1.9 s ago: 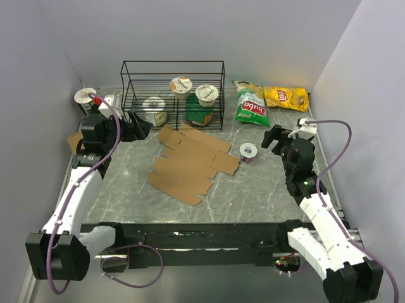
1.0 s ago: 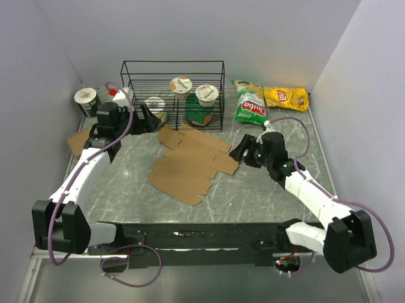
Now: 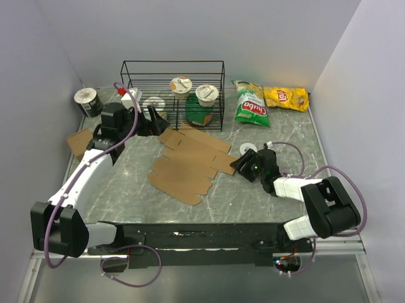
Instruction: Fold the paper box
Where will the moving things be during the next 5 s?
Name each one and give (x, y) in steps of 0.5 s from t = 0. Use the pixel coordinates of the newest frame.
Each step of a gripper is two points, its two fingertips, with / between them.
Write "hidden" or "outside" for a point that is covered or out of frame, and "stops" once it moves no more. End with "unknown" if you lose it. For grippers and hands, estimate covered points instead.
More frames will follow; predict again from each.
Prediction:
flat brown cardboard box blank: (190, 163) (193, 160) (196, 156) (198, 152) (197, 160) (197, 163) (198, 164) (206, 165) (210, 167) (212, 172) (214, 177)
robot's left gripper: (152, 122)/(169, 123) (153, 119)/(168, 120) (152, 120)/(166, 120) (144, 123)/(155, 122) (142, 132)/(154, 128) (145, 145)/(155, 141) (155, 145)/(158, 144) (164, 149)/(164, 149) (170, 150)/(170, 150) (175, 153)/(175, 153) (175, 153)/(175, 153)
robot's right gripper: (231, 164)/(239, 171) (226, 161)/(230, 165) (228, 156)/(228, 156) (240, 145)/(240, 145) (240, 149)/(240, 149) (240, 151)/(240, 151) (240, 151)/(240, 151) (241, 152)/(245, 151) (247, 143)/(263, 138) (226, 129)/(236, 114) (220, 146)/(225, 133)

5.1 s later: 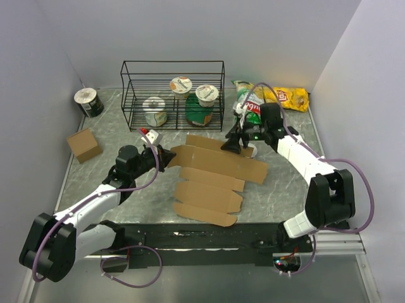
flat brown cardboard box blank: (214, 177) (209, 182) (208, 182) (207, 182) (207, 181) (207, 181) (208, 181) (210, 180) (209, 179) (209, 176) (208, 176)
robot's left gripper: (175, 153)/(175, 153) (174, 153)/(174, 153) (166, 143)/(181, 149) (177, 129)/(188, 141) (189, 136)/(194, 149) (194, 136)/(198, 145) (199, 138)/(200, 140) (199, 137)/(203, 141) (181, 130)/(196, 139) (185, 141)/(195, 145) (187, 140)/(195, 145)
robot's right gripper: (221, 147)/(225, 137) (218, 157)/(220, 154) (221, 156)/(221, 156) (221, 157)/(221, 157) (222, 156)/(222, 156) (222, 156)/(222, 156) (224, 156)/(224, 156) (225, 154)/(225, 154) stops

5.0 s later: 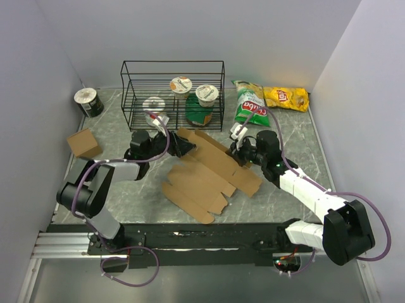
robot's left gripper: (187, 140)/(195, 145) (189, 132)/(195, 140) (195, 135)/(199, 141) (201, 140)/(204, 142) (202, 142)/(206, 143) (206, 142)/(209, 142) (193, 147)/(209, 150) (183, 153)/(195, 157) (184, 160)/(194, 163) (187, 157)/(193, 159) (197, 161)/(198, 162)

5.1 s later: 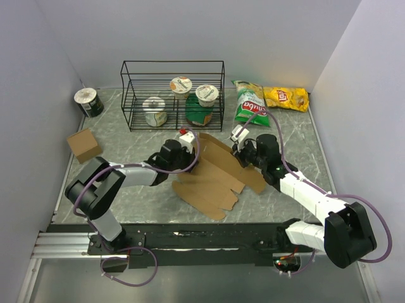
flat brown cardboard box blank: (215, 175) (215, 176) (212, 181) (203, 183) (199, 175) (197, 170) (196, 171) (194, 172) (195, 170) (192, 172) (190, 173)
robot's left gripper: (197, 161)/(198, 161) (197, 163)/(198, 163) (195, 163)/(197, 163) (181, 162)/(190, 163) (175, 167)/(185, 168) (184, 174)/(190, 175) (176, 163)/(185, 163) (176, 165)/(184, 166) (186, 171)/(192, 172) (184, 169)/(192, 170) (168, 154)/(179, 154)
robot's right gripper: (230, 152)/(230, 152) (229, 154)/(229, 154) (221, 162)/(221, 162) (219, 165)/(219, 165) (219, 154)/(219, 154) (209, 149)/(209, 149) (206, 156)/(206, 156) (209, 152)/(209, 152) (205, 149)/(205, 149) (200, 157)/(200, 157) (201, 156)/(201, 156)

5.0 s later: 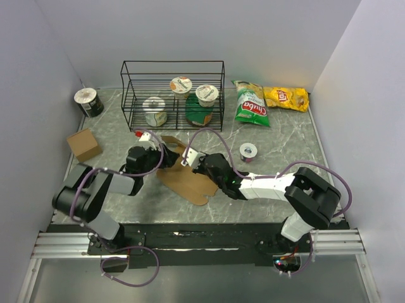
robot's left gripper: (168, 154)/(179, 154) (171, 148)/(181, 149) (176, 148)/(180, 149) (184, 151)/(187, 152) (172, 149)/(183, 152) (169, 132)/(178, 134) (179, 135)/(187, 135) (179, 141)/(188, 139) (183, 137)/(189, 136) (183, 138)/(190, 136) (152, 123)/(165, 119)

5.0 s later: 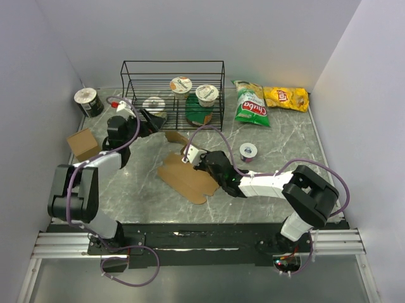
robot's left gripper: (152, 123)/(165, 119) (161, 129)/(171, 127) (167, 127)/(175, 127) (171, 138)/(175, 139) (177, 144)/(180, 144) (178, 141)/(181, 141) (177, 142)/(183, 141) (177, 141)/(184, 141) (179, 137)/(184, 135) (178, 142)/(183, 138) (178, 146)/(183, 142)

